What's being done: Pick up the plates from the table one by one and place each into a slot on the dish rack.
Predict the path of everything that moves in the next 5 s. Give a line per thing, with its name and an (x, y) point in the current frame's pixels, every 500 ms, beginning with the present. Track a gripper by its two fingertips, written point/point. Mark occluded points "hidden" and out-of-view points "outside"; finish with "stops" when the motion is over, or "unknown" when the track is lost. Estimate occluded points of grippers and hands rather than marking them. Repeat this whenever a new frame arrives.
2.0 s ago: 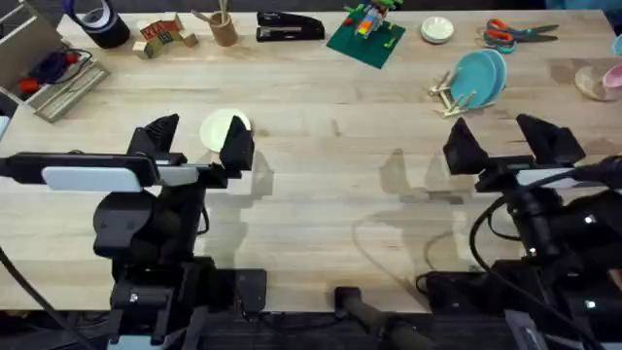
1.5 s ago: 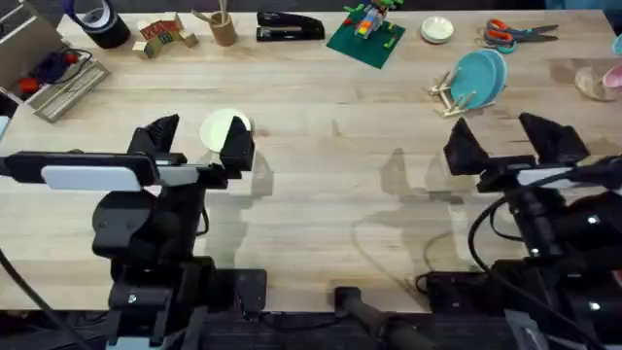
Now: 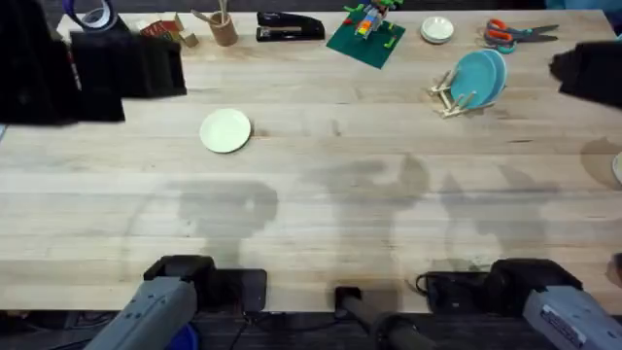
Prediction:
robot's left gripper: (68, 67)/(164, 68) (72, 49)/(166, 50) (72, 47)/(166, 48) (72, 47)/(166, 48) (119, 48)/(120, 48) (129, 48)/(129, 48) (137, 72)/(137, 72) (179, 87)/(179, 87) (201, 81)/(201, 80) (171, 79)/(171, 79) (172, 80)/(172, 80)
robot's right gripper: (563, 59)/outside (555, 62)/outside (550, 58)/outside stops

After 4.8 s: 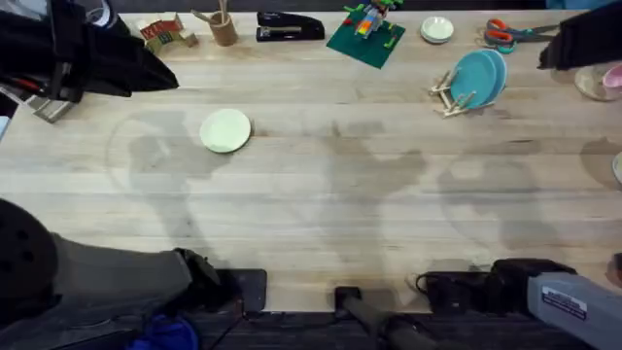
robot's left gripper: (171, 79)/(171, 79) (177, 86)/(177, 86) (178, 86)/(178, 86) (177, 87)/(177, 87) (181, 91)/(181, 91) (186, 97)/(186, 97) (191, 103)/(191, 103) (190, 105)/(190, 105) (190, 105)/(190, 105) (201, 119)/(201, 119) (209, 124)/(209, 124)

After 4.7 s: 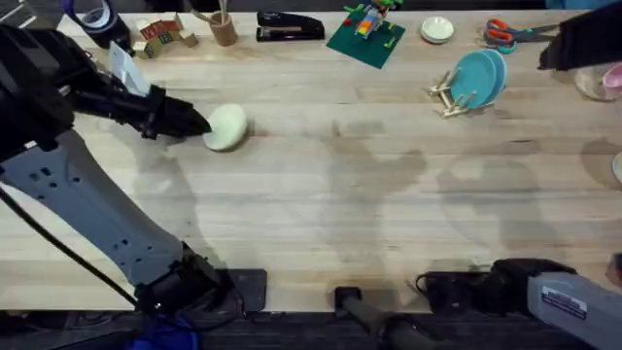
robot's right gripper: (550, 60)/outside (550, 60)/outside (531, 49)/(601, 51) (445, 28)/(496, 52) (339, 50)/(385, 67) (282, 78)/(325, 91) (240, 98)/(282, 109) (215, 117)/(256, 128) (200, 120)/(241, 133) (201, 115)/(241, 132) (202, 114)/(242, 131)

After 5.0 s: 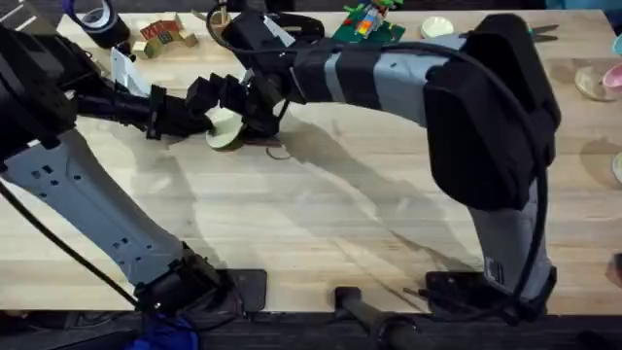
pale yellow plate: (225, 124) (224, 123) (224, 121) (248, 102) (271, 83) (305, 51) (347, 19) (418, 2) (517, 10) (582, 32) (592, 52)
robot's left gripper: (209, 124)/(209, 124) (209, 123)/(209, 123) (209, 123)/(209, 123) (183, 108)/(183, 108) (147, 89)/(147, 89) (112, 80)/(118, 79) (82, 85)/(149, 75) stops
robot's right gripper: (202, 114)/(242, 131) (227, 119)/(228, 119) (226, 120)/(227, 120) (246, 122)/(247, 122) (272, 82)/(272, 82) (315, 35)/(315, 34) (334, 12)/(334, 12) outside outside (613, 12)/(614, 12) (598, 47)/(598, 47)

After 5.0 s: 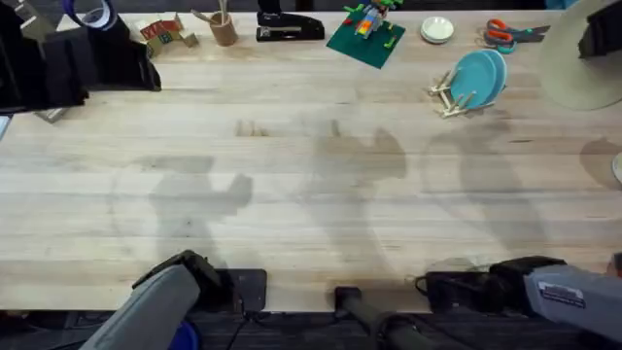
pale yellow plate: (592, 52) (555, 43) (538, 38) (517, 43) (510, 43) (510, 40) (511, 36) (506, 39) (495, 47) (477, 64) (470, 73)
robot's right gripper: (598, 47)/(598, 47) (557, 38)/(557, 38) (539, 32)/(539, 32) (518, 38)/(518, 38) (509, 40)/(510, 40) (512, 38)/(513, 38) (512, 32)/(512, 32) (506, 33)/(506, 33) (494, 45)/(494, 45) (479, 58)/(479, 58) (472, 67)/(472, 67)

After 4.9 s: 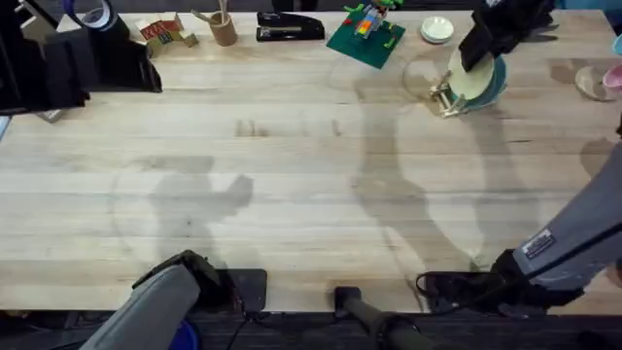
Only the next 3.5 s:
teal plate: (473, 80) (475, 80) (477, 80) (479, 79) (483, 78) stops
light blue plate: (483, 77) (485, 77) (487, 77) (489, 76) (493, 75) stops
robot's right gripper: (472, 66)/(472, 66) (470, 70)/(471, 70) (468, 71)/(471, 70) (465, 76)/(470, 74) (472, 78)/(482, 75) (476, 63)/(490, 58) (515, 17)/outside outside

